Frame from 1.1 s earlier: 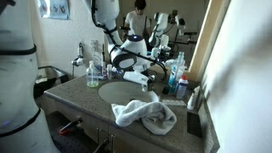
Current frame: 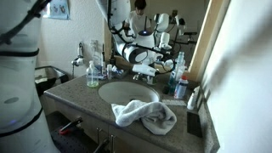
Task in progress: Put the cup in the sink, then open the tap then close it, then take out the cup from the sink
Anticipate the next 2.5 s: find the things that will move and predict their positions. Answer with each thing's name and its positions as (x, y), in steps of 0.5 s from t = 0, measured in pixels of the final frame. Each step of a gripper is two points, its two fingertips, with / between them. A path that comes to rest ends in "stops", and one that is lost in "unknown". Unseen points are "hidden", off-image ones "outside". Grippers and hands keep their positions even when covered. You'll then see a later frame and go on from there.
gripper: (151, 79)/(150, 79) (151, 80)/(150, 80) (153, 81)/(149, 80) (157, 81)/(148, 78) (158, 79)/(147, 76) (158, 74)/(147, 71)

